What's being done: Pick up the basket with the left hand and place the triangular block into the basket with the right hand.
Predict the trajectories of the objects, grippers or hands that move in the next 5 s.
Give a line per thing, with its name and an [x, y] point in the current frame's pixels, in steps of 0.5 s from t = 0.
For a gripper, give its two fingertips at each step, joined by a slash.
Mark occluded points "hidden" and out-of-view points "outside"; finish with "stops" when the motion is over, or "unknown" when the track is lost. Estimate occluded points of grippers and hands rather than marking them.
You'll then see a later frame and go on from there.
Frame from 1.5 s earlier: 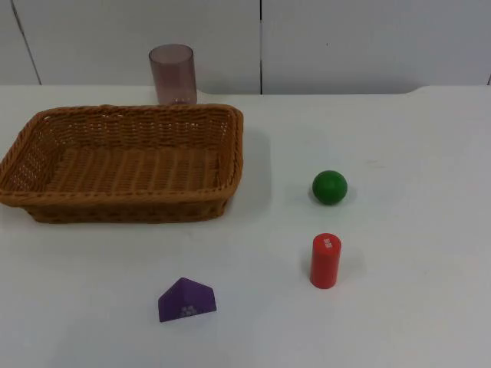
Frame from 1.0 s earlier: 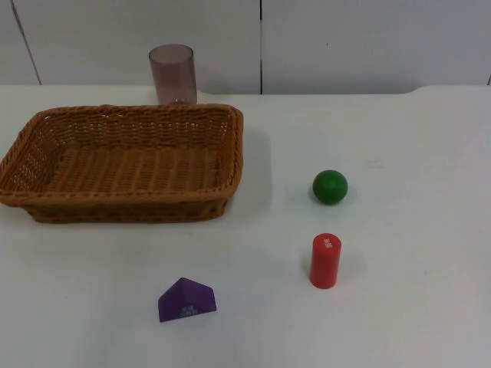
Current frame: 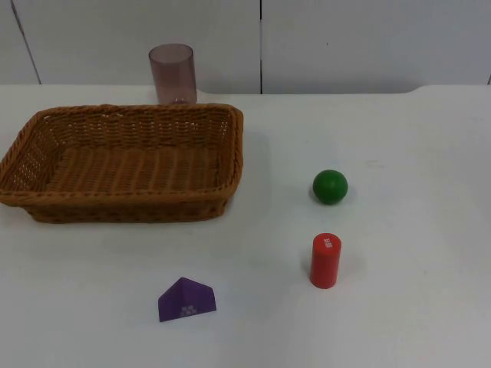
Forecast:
brown wicker basket: [124, 163] [124, 163] [124, 163] [124, 163] [124, 163] [124, 163] [129, 160] [140, 107] [69, 37] [32, 34] [29, 29]
robot's left gripper: outside outside/[4, 65] outside/[15, 105] outside/[44, 144] outside/[56, 169] [15, 186]/[49, 182] [32, 181]/[41, 178] [36, 130]/[45, 126] outside outside outside
robot's right gripper: outside outside outside outside outside outside outside outside outside [399, 120]/[430, 73] [217, 224]/[225, 168]

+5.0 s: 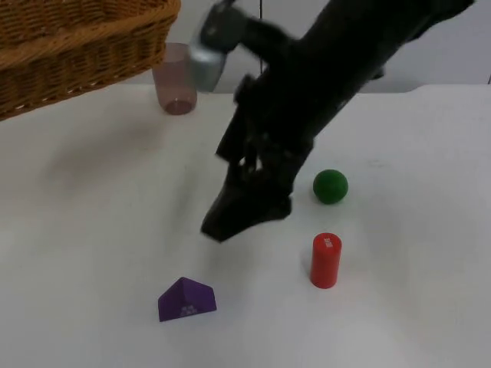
brown wicker basket: [29, 29] [29, 29] [29, 29] [29, 29] [29, 29] [29, 29] [30, 30] [33, 33] [62, 43] [159, 67] [304, 85]
purple triangular block: [186, 300] [186, 300] [186, 300] [186, 300] [186, 300] [186, 298] [189, 282] [217, 216] [250, 177] hidden hidden
robot's left gripper: outside outside outside outside outside outside outside outside outside [20, 109]/[32, 102] [161, 114]/[172, 108]
robot's right gripper: [217, 224]/[225, 168] [203, 296]/[205, 236] [176, 320]/[178, 259] [183, 326]/[182, 265] [183, 326]/[182, 265] [185, 346]/[182, 283] [190, 304]/[193, 283] [206, 229]/[220, 213] [277, 129]/[299, 117] outside outside

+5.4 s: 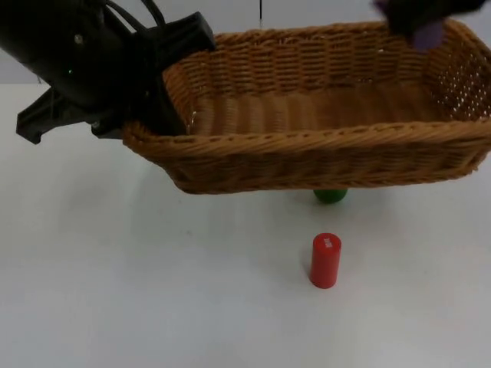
brown wicker basket: [315, 108] [315, 109] [314, 110] [313, 109] [312, 107] [312, 114] [310, 118] [293, 125] [222, 143] [181, 162] [183, 178]
purple triangular block: [414, 23] [349, 109] [352, 112] [351, 112] [348, 110] [343, 118] [340, 124] [323, 131] [253, 144] [211, 161] [213, 178]
robot's left gripper: [167, 140]/[179, 134] [167, 139]/[179, 134] [167, 140]/[178, 134] [167, 140]/[178, 134] [166, 137]/[178, 131] [165, 151]/[177, 146] [164, 145]/[176, 140] [163, 144]/[174, 140] [56, 156]/[66, 151] [67, 198]/[76, 193] [77, 210]/[86, 205]
robot's right gripper: [402, 24]/[429, 15] [333, 106]/[357, 95] [344, 89]/[370, 78] [315, 89]/[388, 58] outside outside outside outside outside outside outside

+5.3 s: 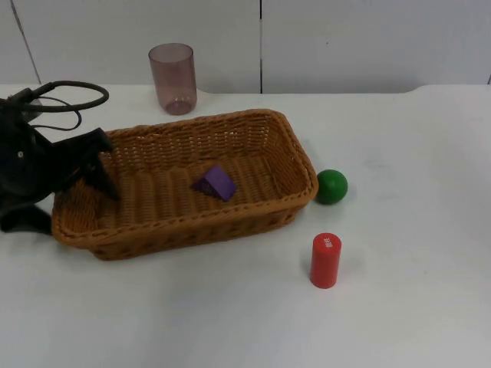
robot's left gripper: [64, 224]/[103, 201] [33, 173]/[98, 144] outside outside outside outside outside outside outside outside outside

